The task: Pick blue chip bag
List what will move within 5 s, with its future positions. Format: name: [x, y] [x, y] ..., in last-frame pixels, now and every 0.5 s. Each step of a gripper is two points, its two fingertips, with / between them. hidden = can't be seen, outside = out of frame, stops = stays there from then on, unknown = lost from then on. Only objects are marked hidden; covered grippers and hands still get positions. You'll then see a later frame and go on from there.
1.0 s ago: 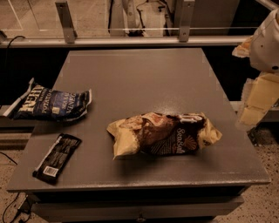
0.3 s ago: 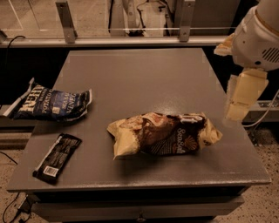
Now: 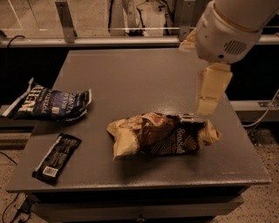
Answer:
robot gripper: [201, 118]/[180, 48] [152, 118]/[127, 47] [102, 124]/[81, 53] [99, 122]/[79, 52] [105, 122]/[86, 54] [106, 119]/[91, 55] [97, 113]/[88, 53] [83, 110]/[77, 52] [75, 111]/[70, 57] [74, 120]/[68, 73] [69, 116]/[65, 84]

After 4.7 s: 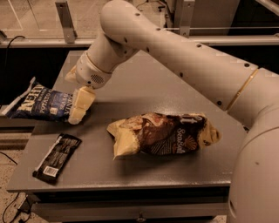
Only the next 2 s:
blue chip bag: [48, 104] [47, 99] [43, 88] [38, 75] [33, 62]
robot gripper: [73, 122]/[66, 78] [67, 112]/[65, 87] [62, 98]/[60, 78] [57, 82]/[55, 62] [53, 67]/[49, 46]

